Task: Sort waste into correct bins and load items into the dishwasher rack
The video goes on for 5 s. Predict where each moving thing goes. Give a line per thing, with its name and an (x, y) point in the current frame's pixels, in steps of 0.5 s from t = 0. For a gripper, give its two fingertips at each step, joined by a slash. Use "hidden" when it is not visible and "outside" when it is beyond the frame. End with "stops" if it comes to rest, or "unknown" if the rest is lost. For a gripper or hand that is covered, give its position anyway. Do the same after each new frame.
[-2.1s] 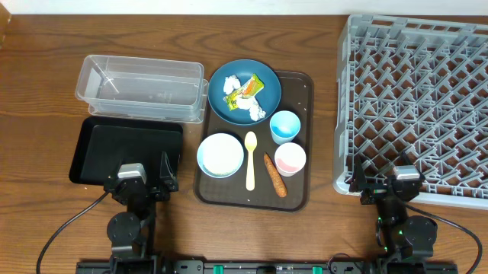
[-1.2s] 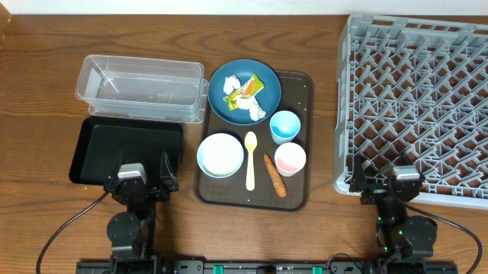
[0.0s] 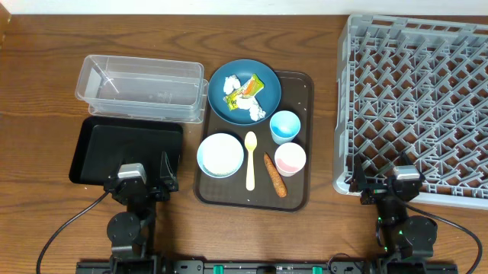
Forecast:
robot's left gripper: (125, 158)/(164, 154) (125, 158)/(164, 154) (122, 154)/(161, 147) (130, 144)/(168, 136) (136, 112)/(174, 106) (196, 73)/(231, 75) (236, 94)/(263, 98) (246, 106)/(262, 108) (255, 111)/(256, 111) (204, 56)/(205, 56) (164, 74)/(177, 70)
robot's right gripper: (357, 156)/(399, 153) (357, 156)/(399, 154) (375, 142)/(422, 144) (372, 112)/(418, 113) (367, 108)/(411, 108) stops

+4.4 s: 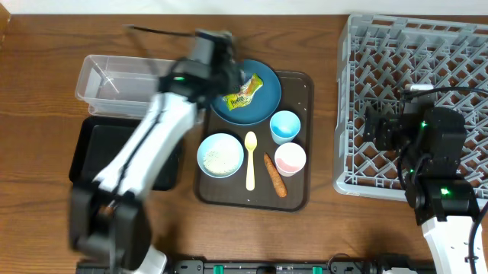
small crumpled white napkin: hidden hidden (232, 84) (232, 84) hidden hidden hidden hidden hidden (142, 84) (142, 84)
robot's left gripper: (229, 70)/(230, 70) (168, 69)/(172, 67) (182, 68)/(197, 65) (221, 76)/(237, 77) (225, 86)/(240, 87) (231, 85)/(232, 85) (194, 57)/(195, 57) (155, 71)/(170, 68) (195, 65)/(214, 68) (223, 85)/(239, 93) (223, 95)/(240, 102)

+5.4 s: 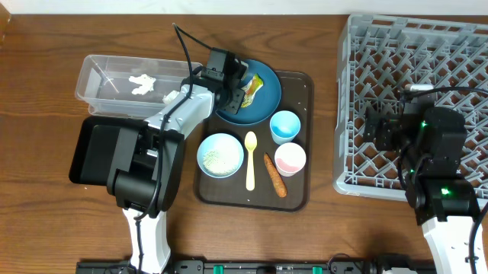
yellow-green snack wrapper: (245, 93) (245, 92) (244, 90) (199, 75) (155, 60) (152, 80) (156, 91) stops
light blue cup: (284, 127) (284, 127) (284, 127) (284, 127) (284, 127) (284, 127) (284, 127) (284, 127) (283, 127) (280, 125) (279, 98)
robot's left gripper: (228, 95)/(237, 99) (229, 97)/(235, 101) (231, 99)/(232, 99) (207, 67)/(207, 67) (138, 75)/(139, 75) (138, 80)/(153, 77) (215, 78)/(234, 80) (258, 112)/(275, 117) (265, 115)/(281, 121) (273, 121)/(274, 121) (259, 83)/(260, 83)

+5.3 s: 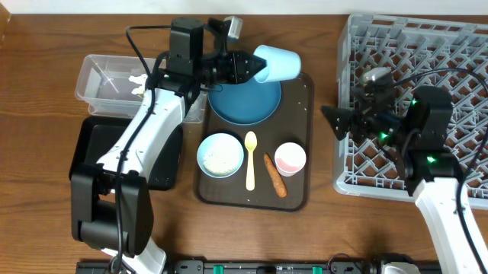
light blue cup: (277, 65) (287, 77) (302, 89) (302, 90) (302, 91) (307, 93) (371, 86) (427, 86) (450, 114) (473, 143) (486, 160)
robot's left gripper: (268, 63)/(268, 63) (279, 74)/(279, 74) (293, 86)/(293, 86) (296, 88)/(296, 88) (296, 88)/(296, 89) (284, 93)/(288, 93) (225, 99)/(232, 99) (202, 91)/(211, 91) (201, 91)/(210, 91) stops
robot's right gripper: (320, 108)/(345, 90) (310, 114)/(322, 83) (310, 110)/(323, 78) (301, 110)/(312, 78) (302, 106)/(309, 83) (303, 105)/(312, 88) (332, 93)/(351, 89) (445, 94)/(471, 103) outside outside (486, 133)/outside

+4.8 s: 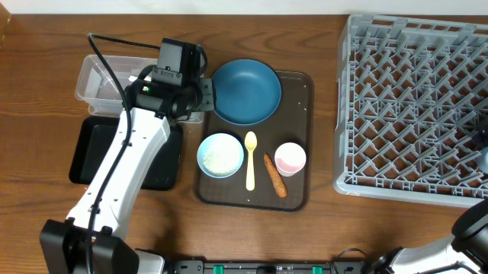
pink cup: (290, 159) (290, 159) (290, 159) (287, 152) (271, 117) (256, 83) (254, 63) (272, 67) (286, 71) stops
robot's left gripper: (199, 93)/(211, 93) (201, 94)/(215, 93) (236, 114)/(253, 117) (269, 147)/(284, 153) (277, 158)/(280, 159) (256, 121)/(257, 121) (248, 56)/(248, 56) (273, 72)/(273, 72) stops
robot's right gripper: (484, 141)/outside outside (402, 82)/(437, 94) (366, 84)/(401, 87) (367, 84)/(403, 87) (370, 83)/(406, 86) (327, 98)/(342, 80) (298, 103)/(298, 65) (297, 86)/(296, 51) (287, 89)/(284, 60) (286, 86)/(283, 63)

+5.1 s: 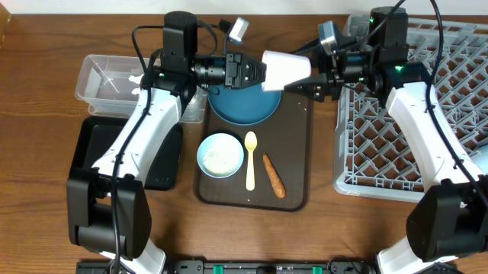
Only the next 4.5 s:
pink cup: (286, 71) (307, 74) (386, 84) (456, 104) (463, 128) (455, 133) (449, 134) stops
robot's left gripper: (273, 74)/(275, 73) (235, 96)/(243, 94) (185, 91)/(198, 89) (182, 91)/(195, 89) (182, 91)/(195, 89) (181, 91)/(196, 89) (181, 97)/(197, 95) (184, 101)/(200, 99) (174, 105)/(191, 103) (173, 105)/(190, 103)
robot's right gripper: (285, 84)/(283, 62) (299, 85)/(313, 75) (402, 75)/(426, 76) (463, 108)/(486, 119) (456, 123)/(479, 134) (447, 121)/(480, 138) (431, 106)/(461, 121) (352, 85)/(383, 86) (284, 83)/(306, 78) (274, 92)/(279, 91)

